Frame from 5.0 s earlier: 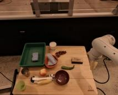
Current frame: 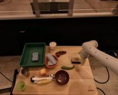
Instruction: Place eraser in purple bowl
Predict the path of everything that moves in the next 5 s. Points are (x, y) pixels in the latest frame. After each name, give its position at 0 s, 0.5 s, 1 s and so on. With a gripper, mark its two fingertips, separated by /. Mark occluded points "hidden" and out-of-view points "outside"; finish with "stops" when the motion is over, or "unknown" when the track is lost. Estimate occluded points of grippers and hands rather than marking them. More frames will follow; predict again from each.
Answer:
robot's right gripper: (82, 65)/(79, 55) (81, 66)/(78, 55) (81, 66)/(78, 56) (81, 67)/(78, 57) (81, 67)/(78, 57) (80, 67)/(78, 57) stops

